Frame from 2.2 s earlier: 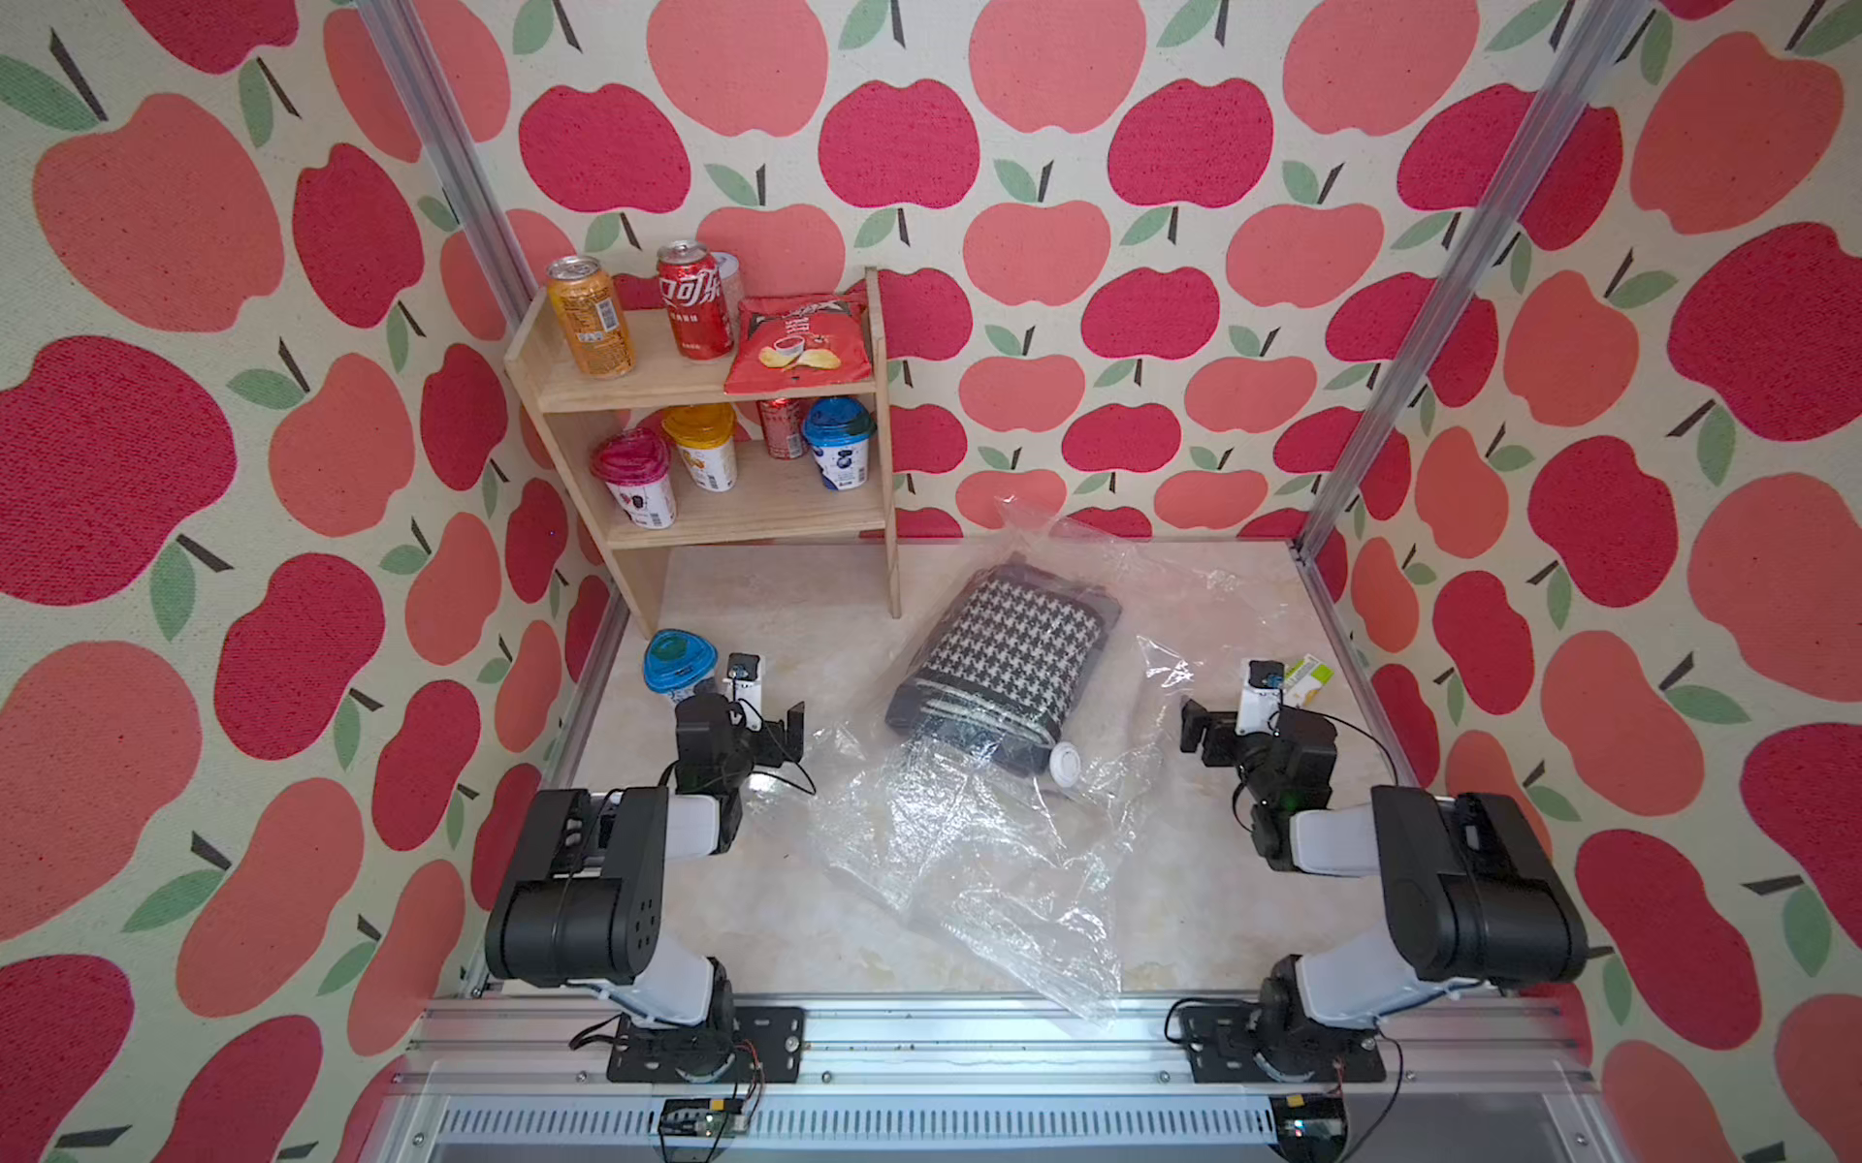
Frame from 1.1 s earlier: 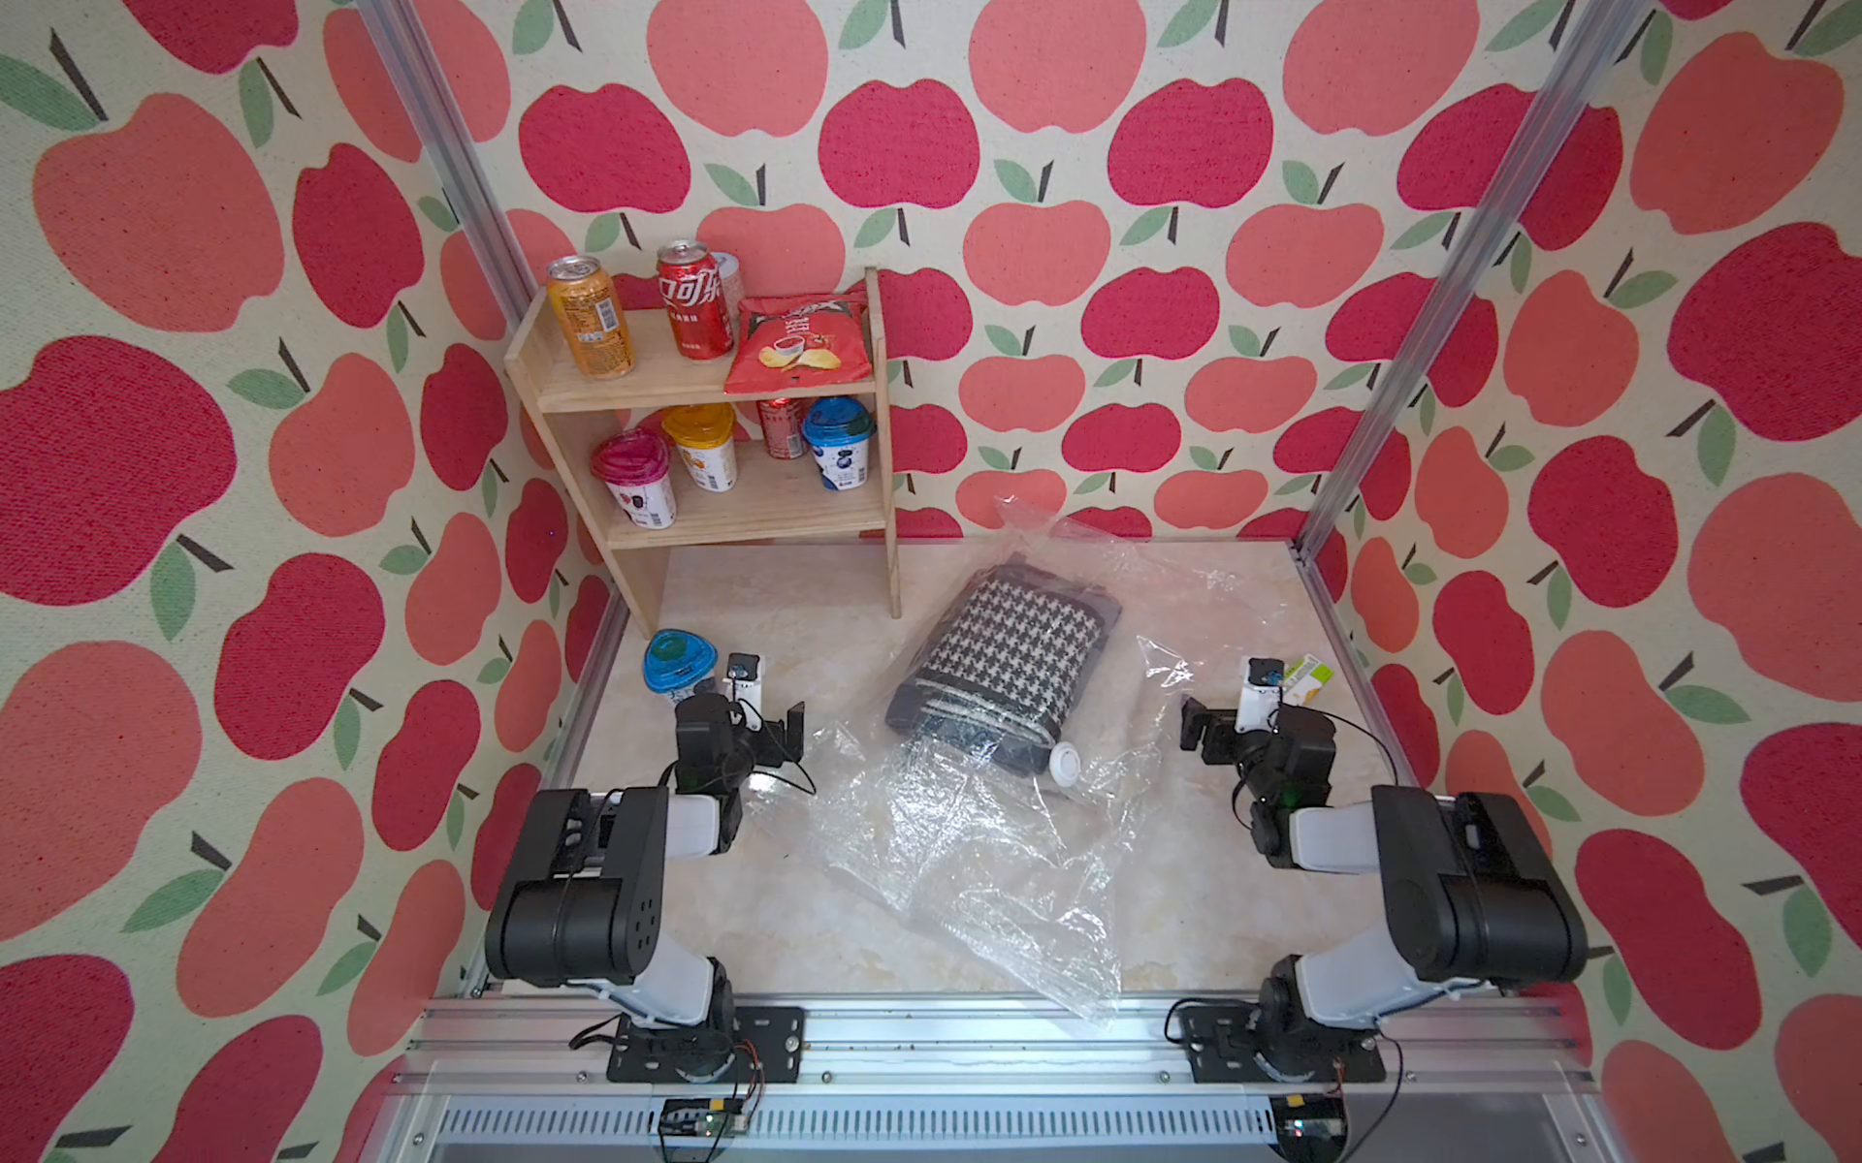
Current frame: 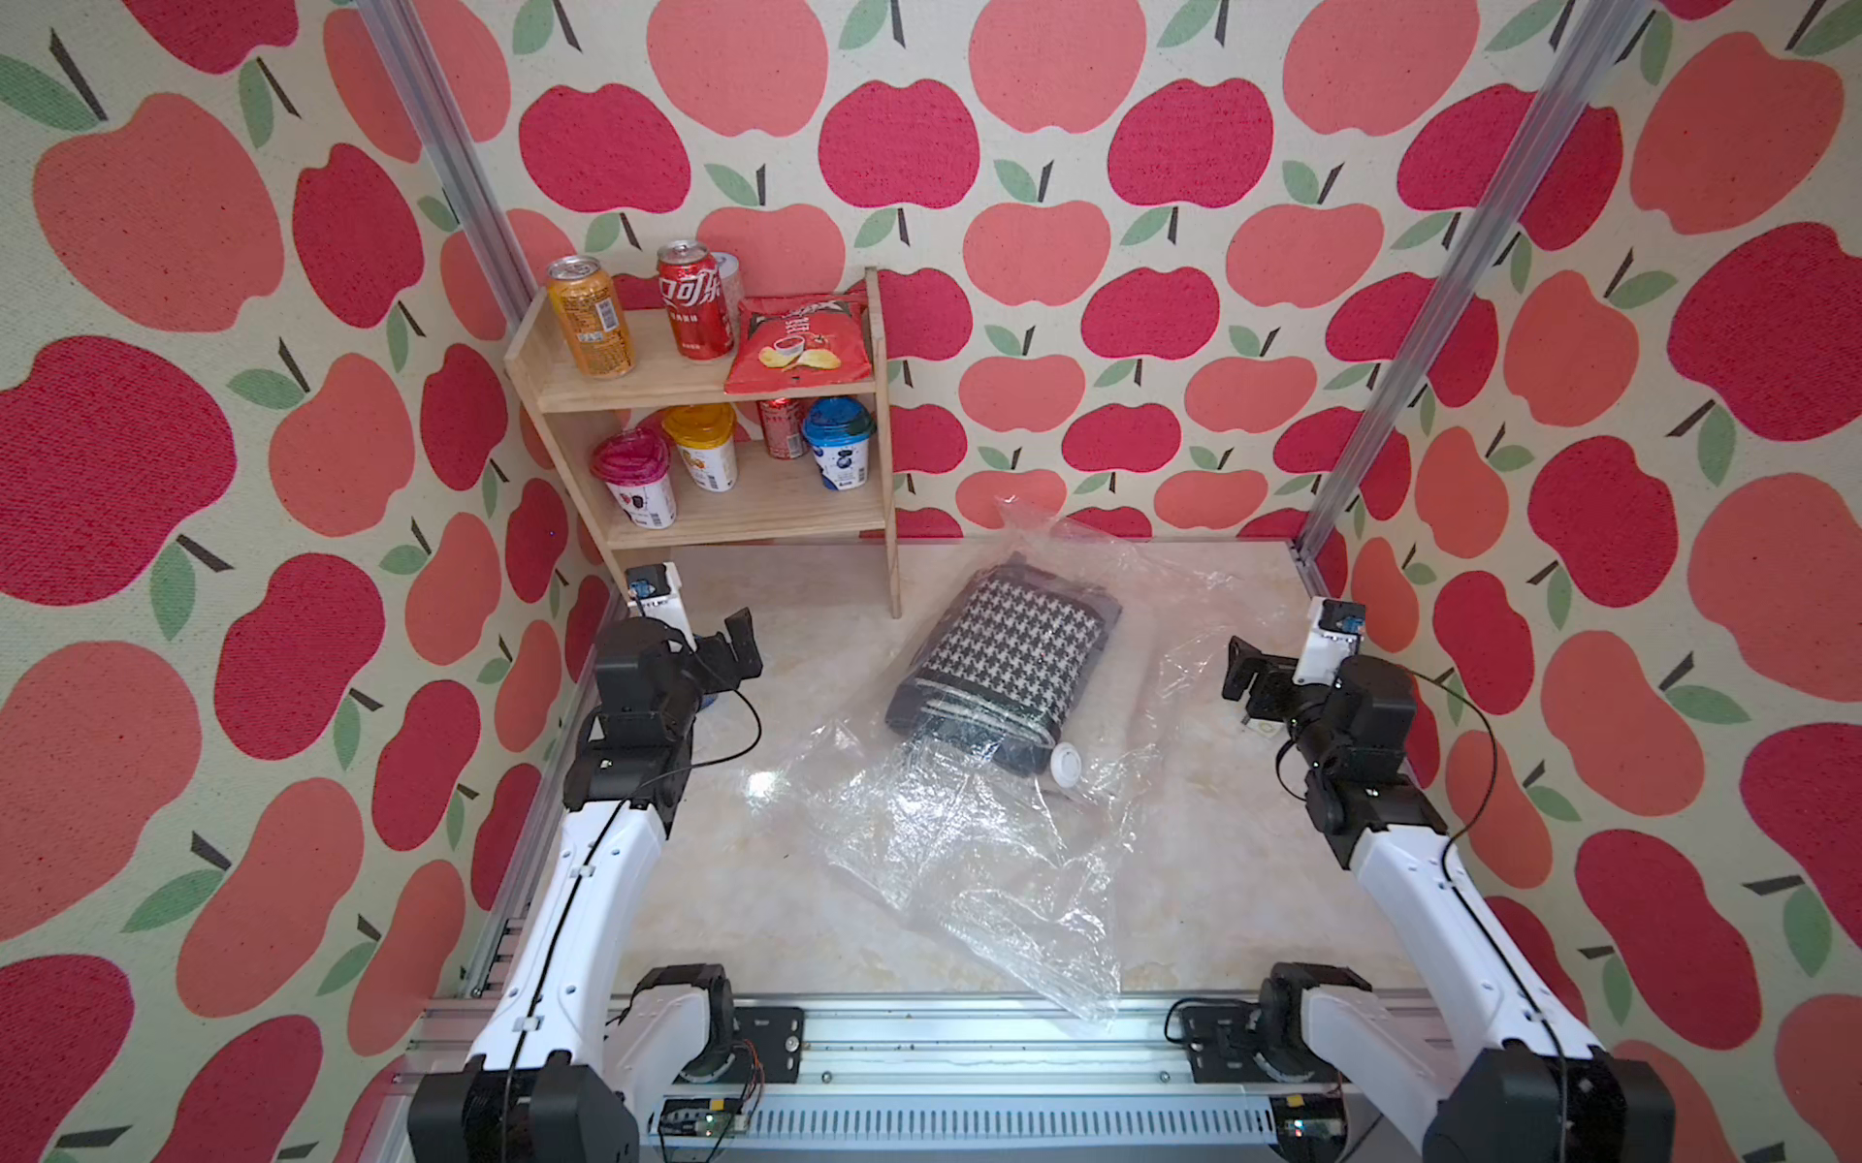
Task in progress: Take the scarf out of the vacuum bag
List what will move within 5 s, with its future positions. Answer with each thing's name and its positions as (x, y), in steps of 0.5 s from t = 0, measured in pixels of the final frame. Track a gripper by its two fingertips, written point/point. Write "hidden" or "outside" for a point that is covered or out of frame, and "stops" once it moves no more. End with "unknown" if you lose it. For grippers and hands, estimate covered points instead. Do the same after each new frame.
clear plastic vacuum bag: (1018, 750) (1018, 750) (1018, 750) (1018, 750) (1018, 750) (1020, 750) (1025, 745) (1034, 731) (1045, 706) (1049, 693) (1050, 689)
robot's left gripper: (672, 627)/(748, 614) (727, 689)/(790, 667) (809, 801)/(865, 771) (798, 889)/(850, 843) (832, 873)/(878, 827) (854, 849)/(882, 823) (886, 798)/(892, 792) (902, 749)/(903, 747) (916, 695)/(917, 694) (924, 662)/(925, 661) (909, 646)/(910, 645)
robot's right gripper: (1232, 641)/(1309, 653) (1090, 680)/(1154, 657) (954, 776)/(1005, 728) (914, 821)/(961, 758) (934, 808)/(986, 748) (960, 805)/(1016, 747) (969, 797)/(1028, 740) (938, 832)/(990, 763) (909, 849)/(959, 776) (908, 783)/(966, 728) (932, 744)/(974, 712)

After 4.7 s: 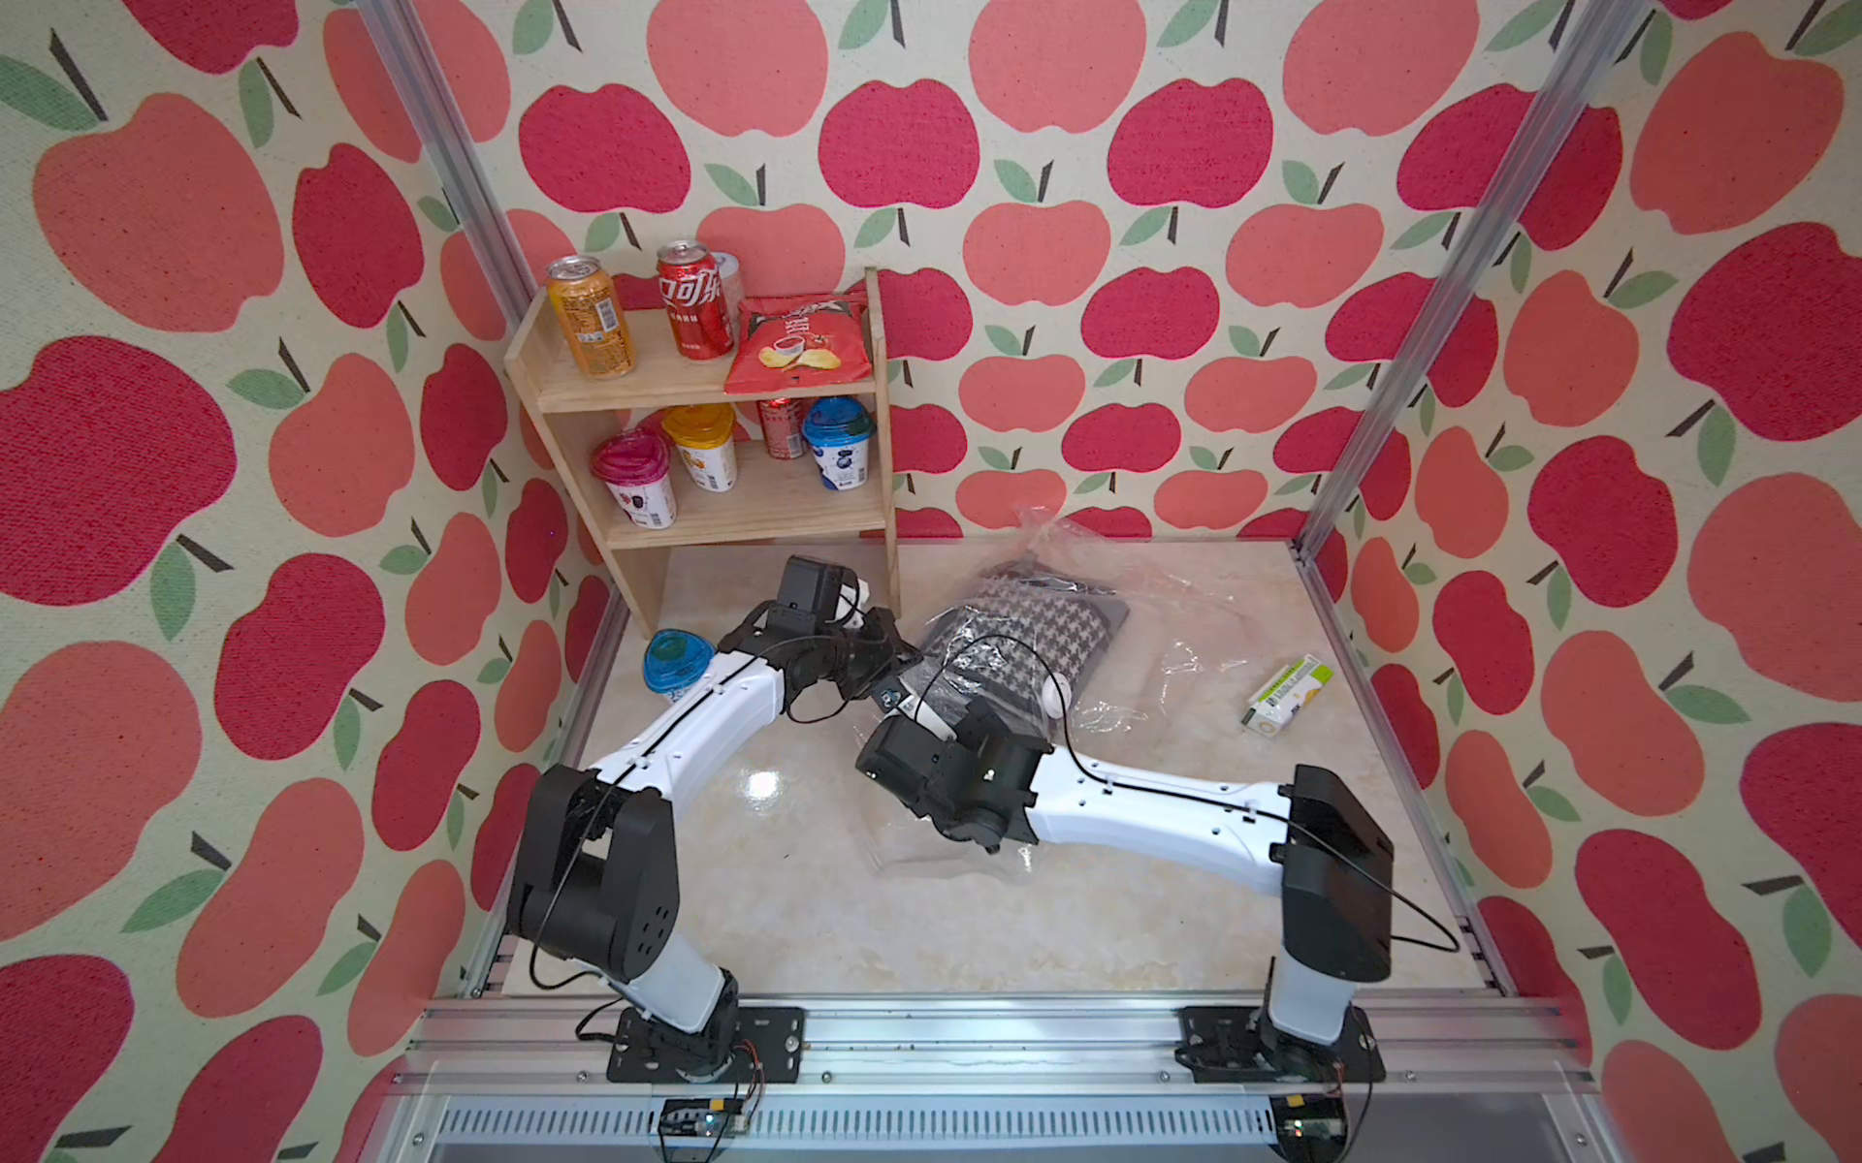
robot's left gripper: (920, 657)/(921, 656) (905, 647)/(906, 646) (901, 649)/(904, 646) (907, 595)/(912, 590) (880, 632)/(912, 607) (897, 764)/(934, 749) (933, 763)/(969, 749) (969, 745)/(1005, 733) (1005, 746)/(1040, 735) (1017, 740)/(1050, 726) (1022, 746)/(1055, 732)
robot's right gripper: (915, 760)/(974, 712) (937, 734)/(969, 709) (952, 715)/(955, 713) (970, 665)/(971, 665) (963, 663)/(964, 663) (972, 675)/(974, 675) (993, 680)/(994, 680) (1019, 691)/(1020, 690) (1039, 688)/(1041, 688) (1035, 689)/(1037, 689) (1052, 706)/(1054, 705)

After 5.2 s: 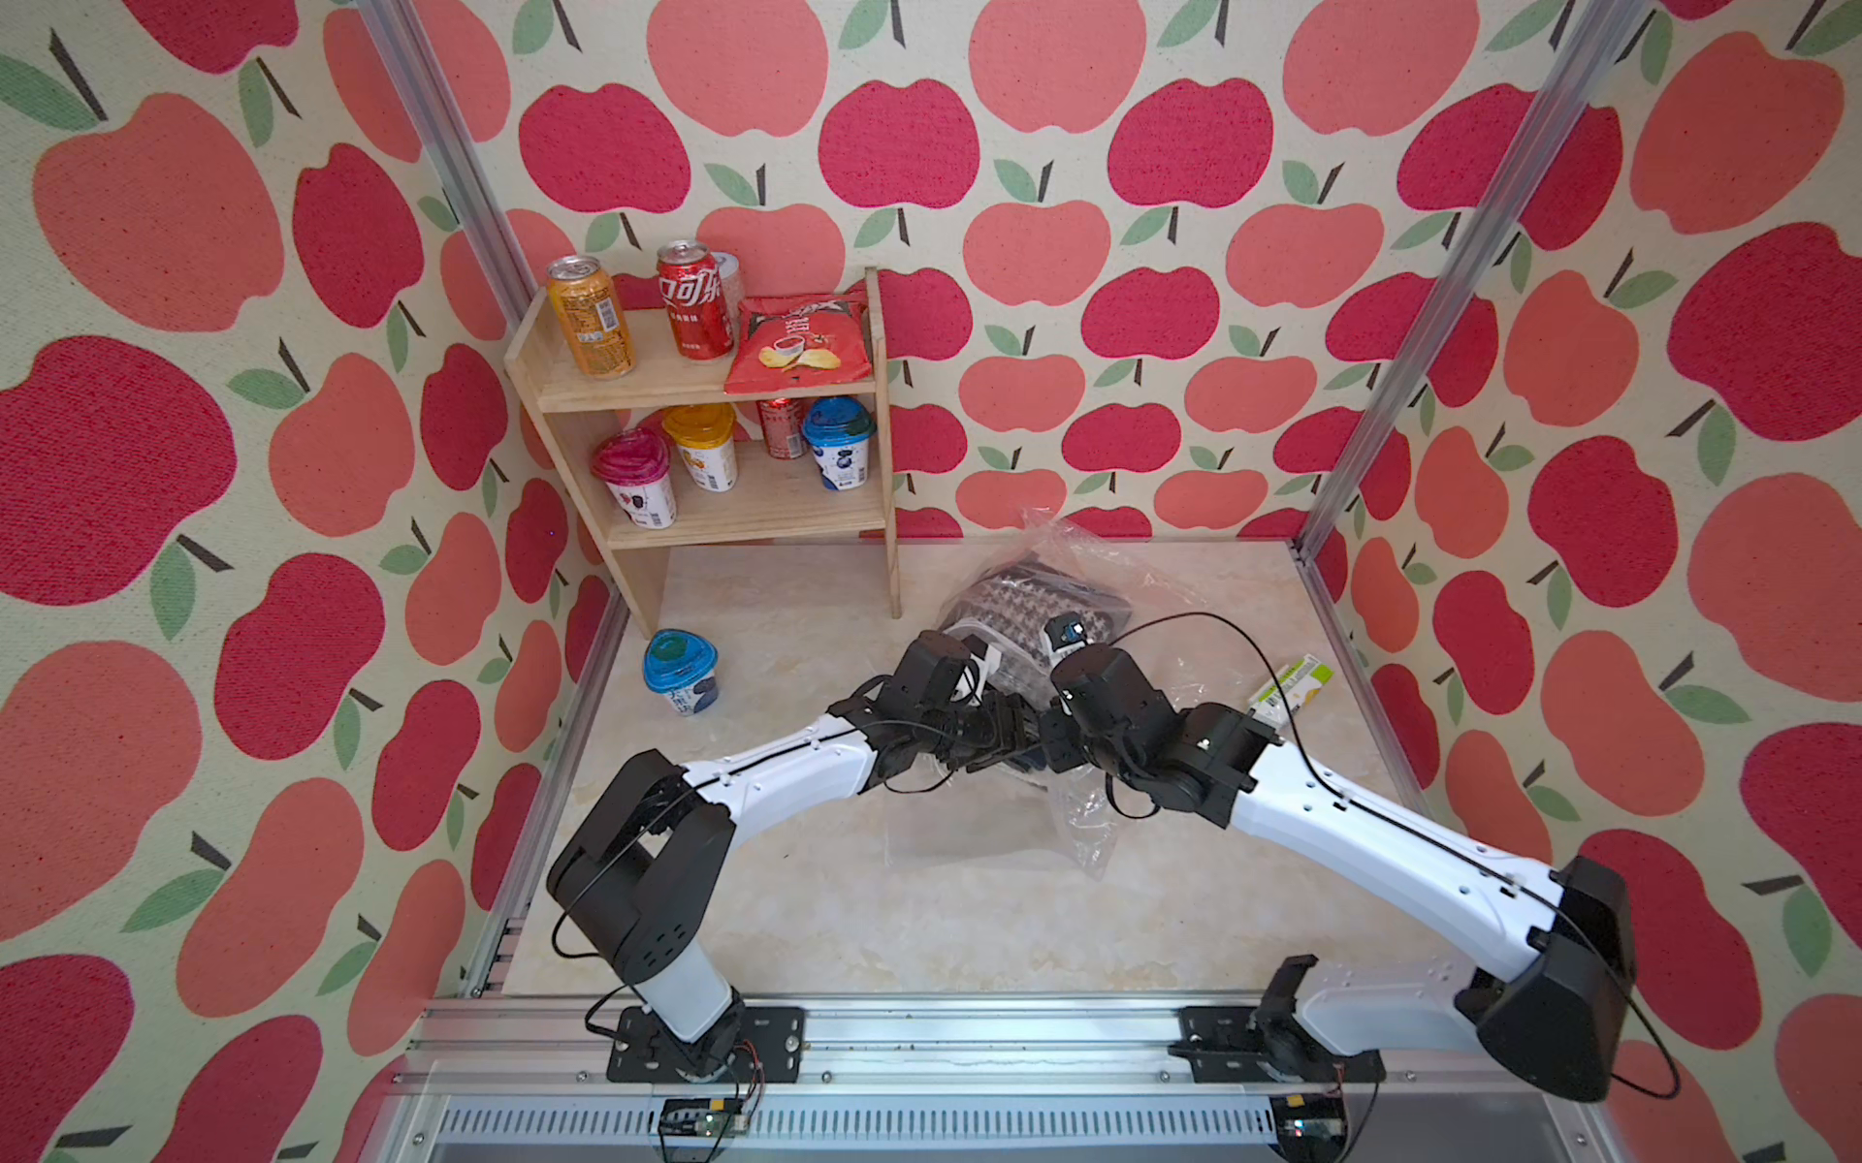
houndstooth scarf: (1030, 640) (1030, 640) (1029, 641) (1027, 642) (1029, 641) (1030, 640) (1032, 640) (1041, 633) (1054, 622) stops
dark blue-grey folded scarf: (1027, 666) (1029, 666) (1030, 667) (1030, 668) (1030, 669) (1030, 669) (1032, 667) (1041, 658) (1054, 645) stops
robot's left gripper: (1023, 747)/(1055, 732) (1026, 749)/(1056, 736) (1007, 738)/(1039, 724) (982, 727)/(1013, 711) (957, 723)/(987, 704) (958, 716)/(985, 694) (964, 709)/(992, 684) (977, 689)/(1005, 661) (1000, 654)/(1019, 635) (1002, 641)/(1007, 636) (996, 630)/(1002, 625)
robot's right gripper: (1053, 706)/(1054, 706) (1073, 696)/(1074, 696) (1071, 691)/(1073, 691) (1062, 694)/(1064, 693) (1060, 695)/(1062, 694) (1058, 697)/(1059, 696) (1055, 700)/(1056, 699) (1051, 697)/(1052, 696) (1042, 687)/(1043, 687) (1054, 659)/(1055, 659) (1052, 651)/(1053, 651)

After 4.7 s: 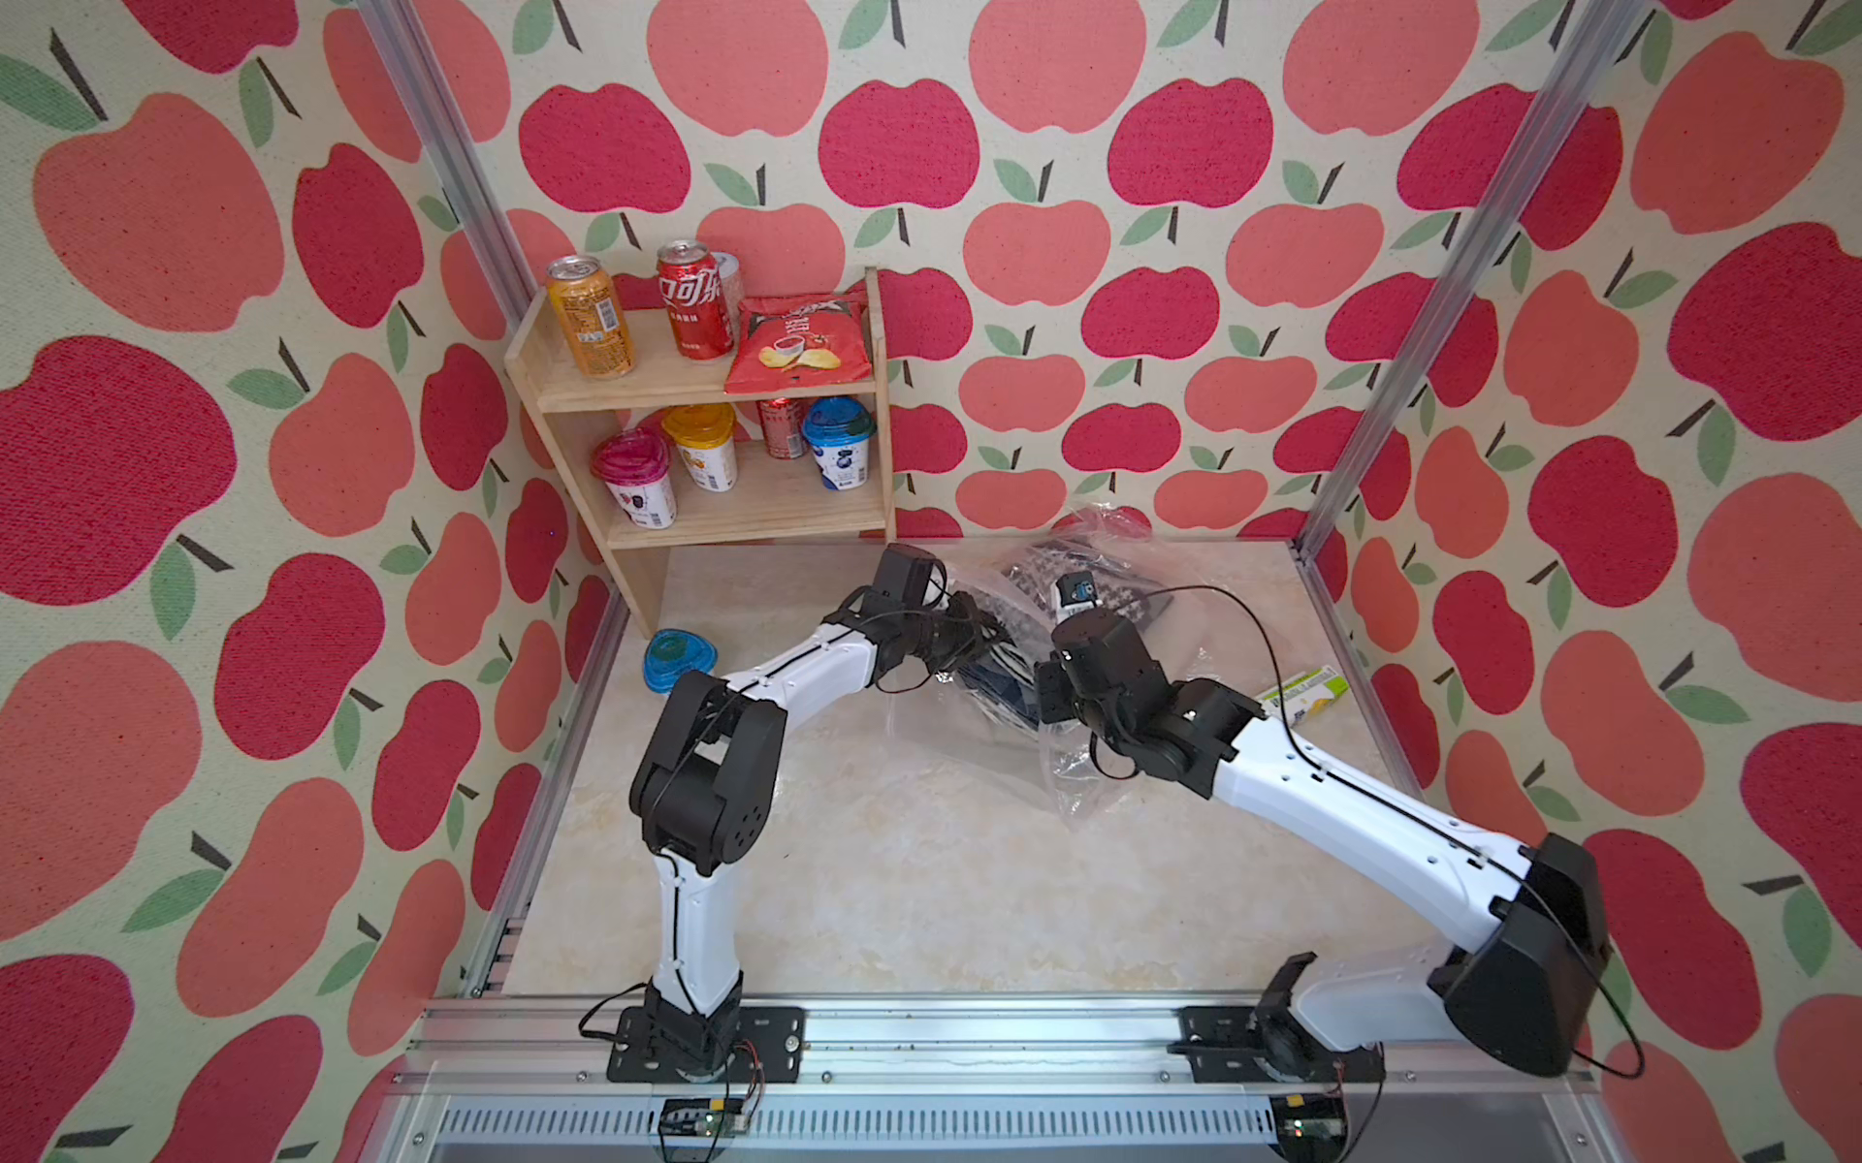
houndstooth scarf: (1059, 613) (1059, 613) (1059, 614) (1059, 615) (1058, 619) (1041, 633) (1010, 646) (983, 655) (944, 676) (889, 726) (850, 774)
robot's left gripper: (1000, 638)/(1006, 633) (994, 630)/(1001, 624) (986, 638)/(1011, 620) (999, 628)/(1002, 626) (1009, 620)/(1012, 618) (996, 644)/(1000, 643) (982, 672)/(985, 670) (974, 670)/(978, 669) (903, 678)/(907, 677) (846, 719)/(850, 717) (809, 776)/(812, 773)
robot's right gripper: (1052, 657)/(1054, 656) (1050, 650)/(1051, 650) (1052, 648)/(1054, 648) (1057, 643)/(1059, 643) (1072, 629)/(1074, 629) (1078, 625)/(1080, 625) (1052, 607)/(1053, 607) (1027, 603)/(1028, 603) (1027, 613)/(1029, 613) (1010, 633)/(1011, 633) (1000, 649)/(1001, 649)

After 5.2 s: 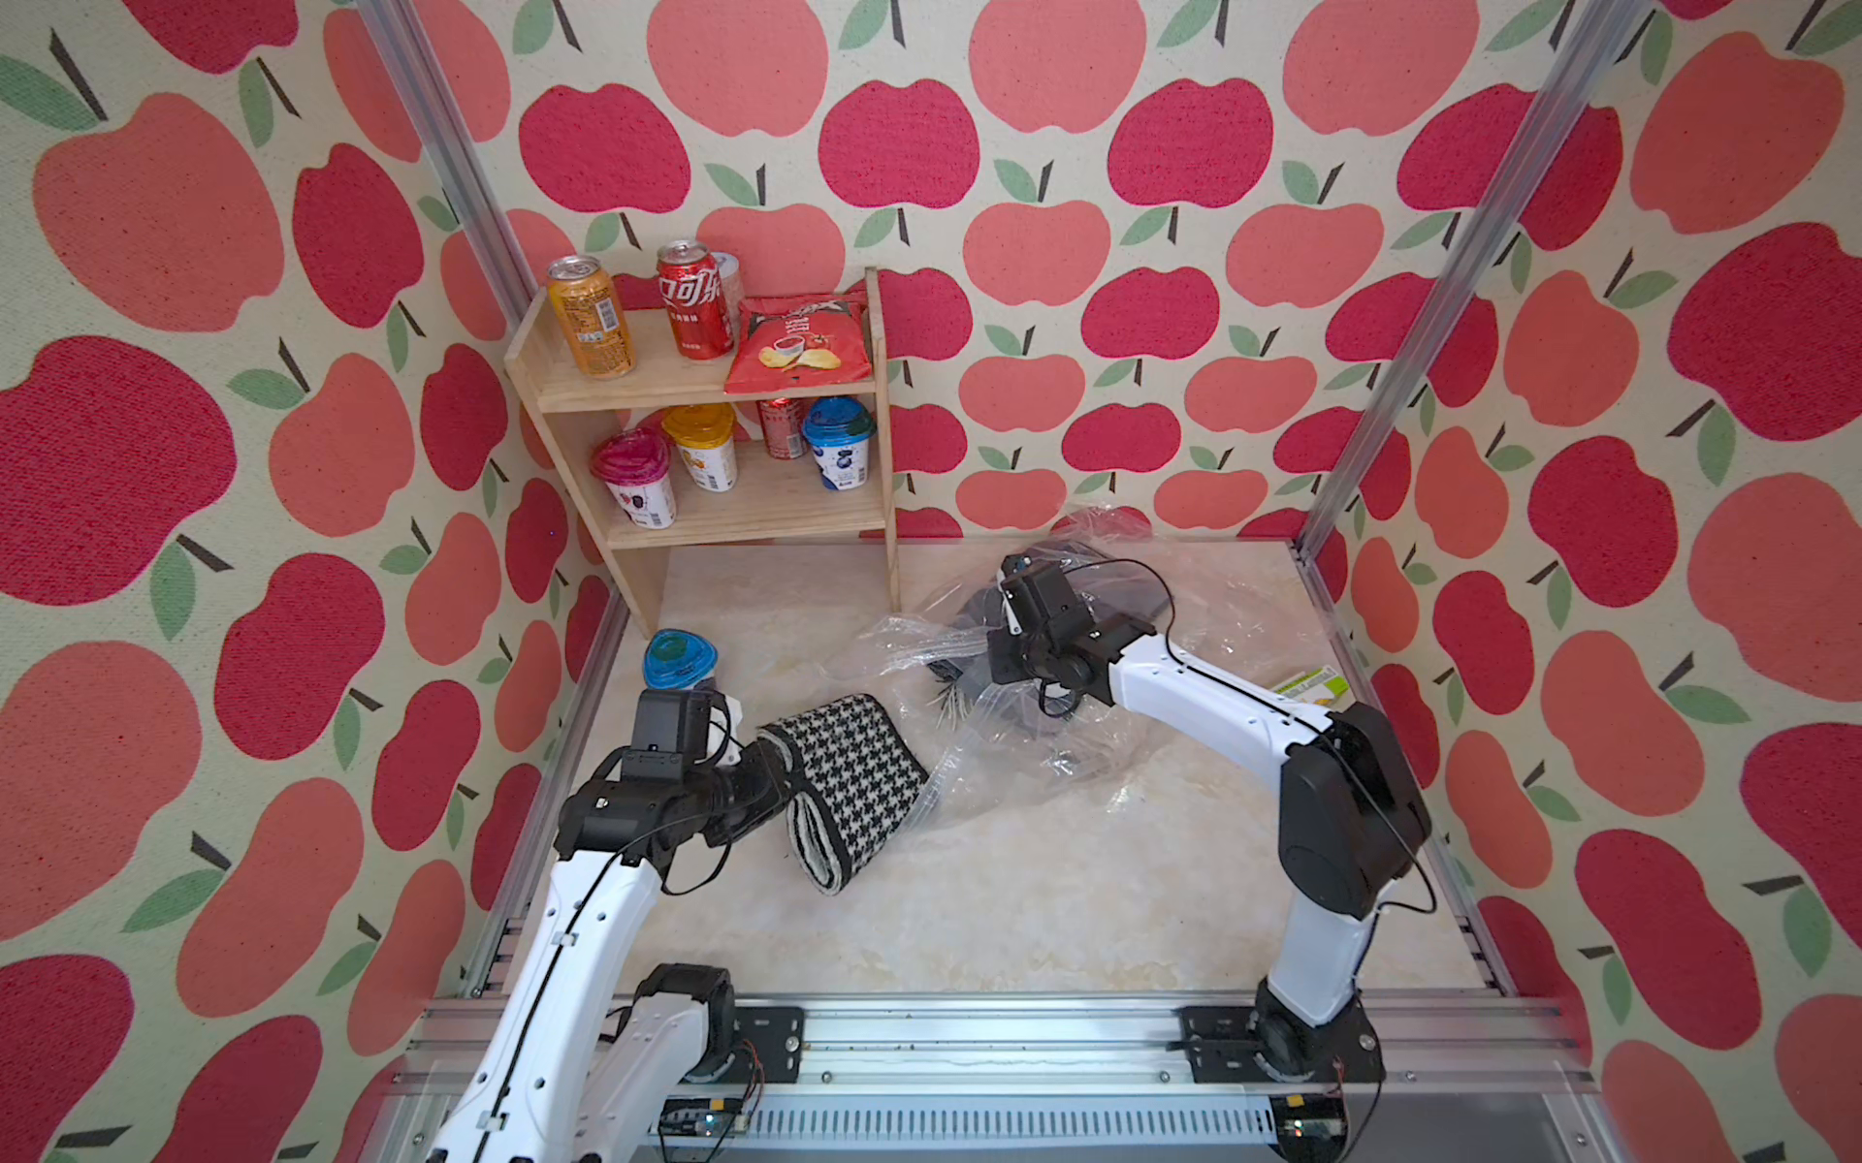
houndstooth scarf: (844, 785) (823, 779) (797, 773) (764, 788) (734, 789) (710, 779) (700, 755) (703, 729) stops
cup with blue lid: (681, 669) (681, 669) (681, 669) (681, 669) (681, 669) (681, 669) (683, 659) (691, 636) stops
robot's left gripper: (794, 787)/(798, 784) (740, 789)/(743, 785) (708, 791)/(711, 786) (679, 791)/(682, 787) (656, 778)/(659, 774) (627, 777)/(631, 774) (618, 739)/(622, 737) (632, 708)/(637, 707) (613, 702)/(651, 688) (625, 691)/(693, 651) (800, 704)/(853, 682)
robot's right gripper: (1004, 647)/(1005, 647) (1030, 636)/(1031, 636) (1056, 626)/(1057, 626) (1068, 627)/(1069, 627) (1075, 628)/(1076, 628) (1075, 627)/(1076, 628) (1075, 629)/(1077, 629) (1076, 632)/(1077, 632) (1062, 632)/(1063, 632) (1039, 635)/(1040, 635) (1023, 647)/(1024, 647)

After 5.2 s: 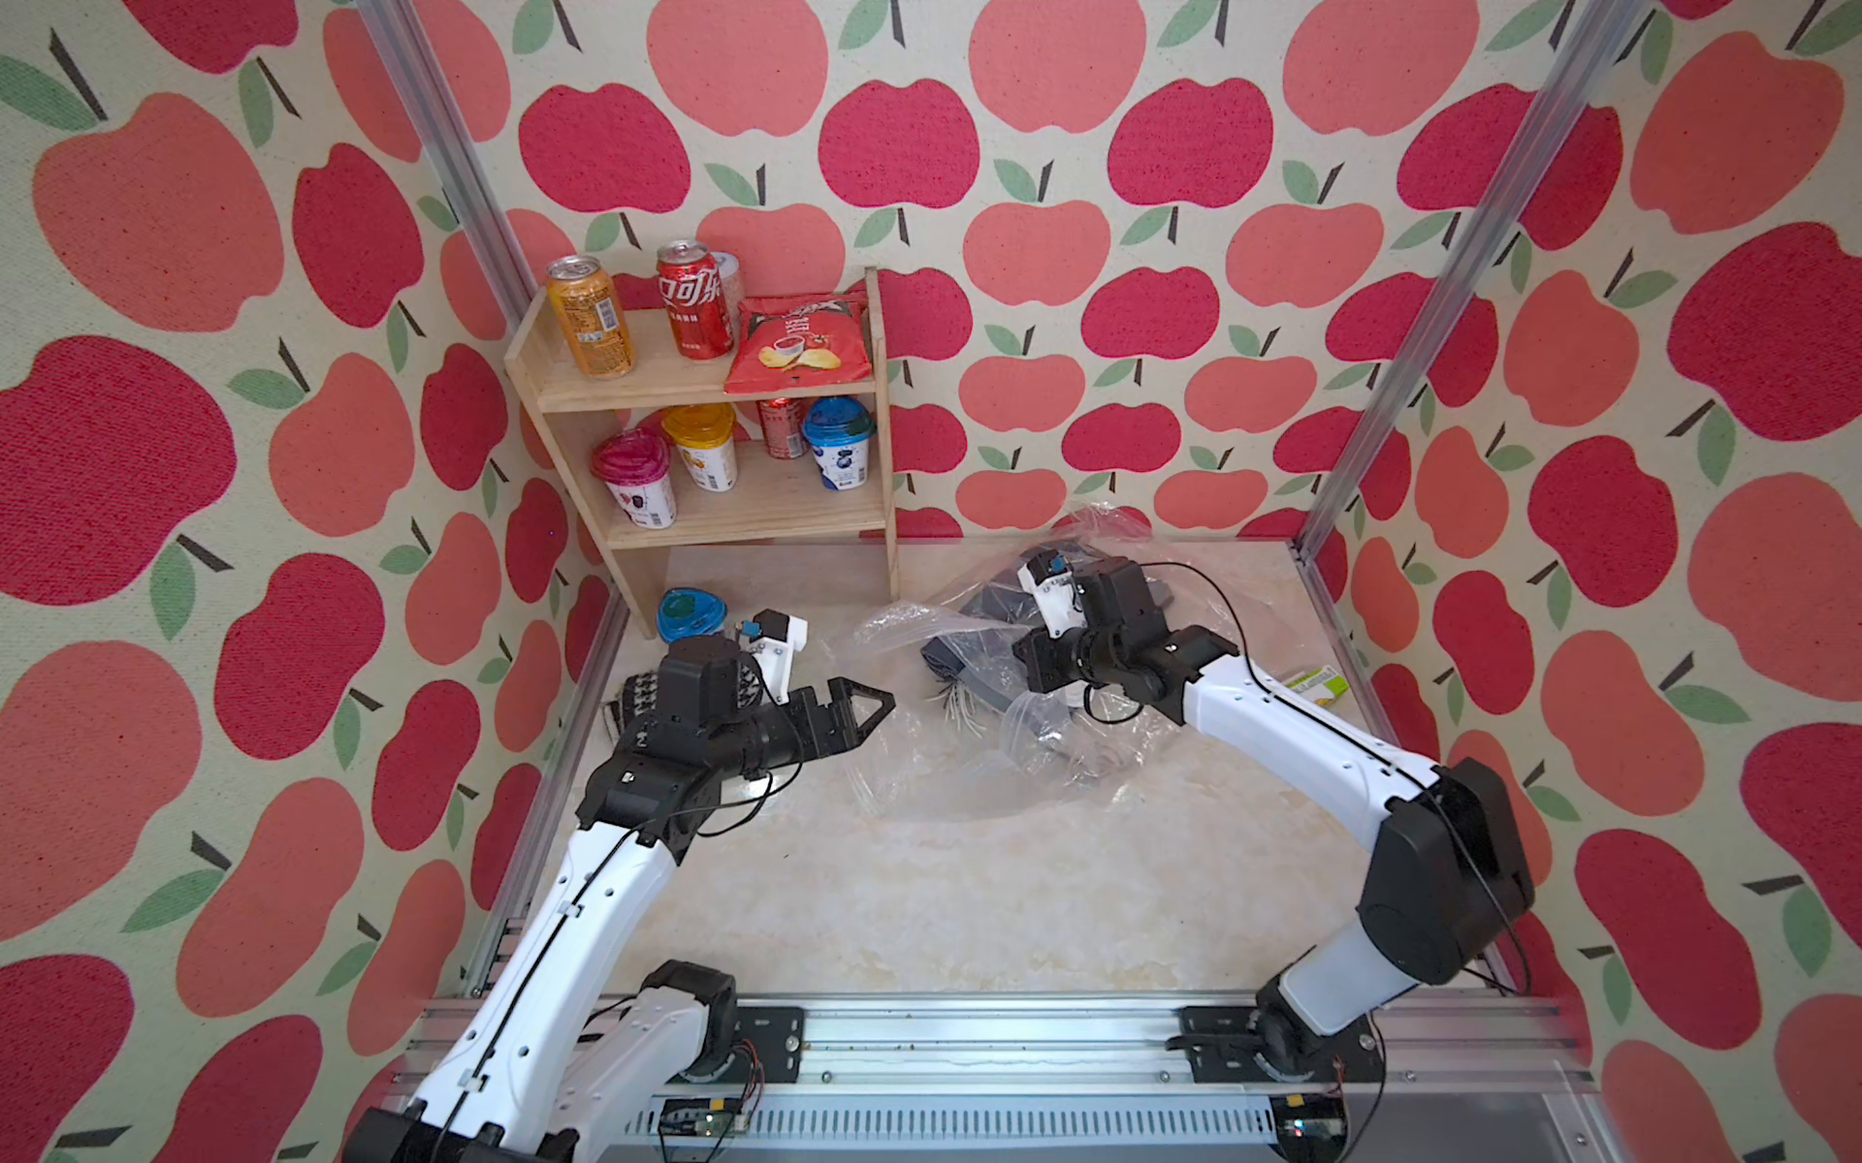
robot's left gripper: (842, 717)/(892, 701) (929, 738)/(976, 733) (945, 746)/(986, 743) (983, 757)/(1018, 754) (1003, 726)/(1045, 716) (1016, 739)/(1060, 721) (1030, 739)/(1066, 721) (1037, 733)/(1065, 718) (1041, 730)/(1062, 719) (1053, 714)/(1056, 712) (1048, 694)/(1051, 692)
robot's right gripper: (1014, 650)/(1015, 649) (1014, 642)/(1015, 641) (1015, 643)/(1016, 642) (1014, 639)/(1015, 639) (1051, 624)/(1053, 623) (1042, 626)/(1043, 626) (1044, 640)/(1045, 639) (1048, 640)/(1049, 639) (1056, 640)/(1058, 639) (1066, 634)/(1067, 634) (1067, 625)/(1068, 625)

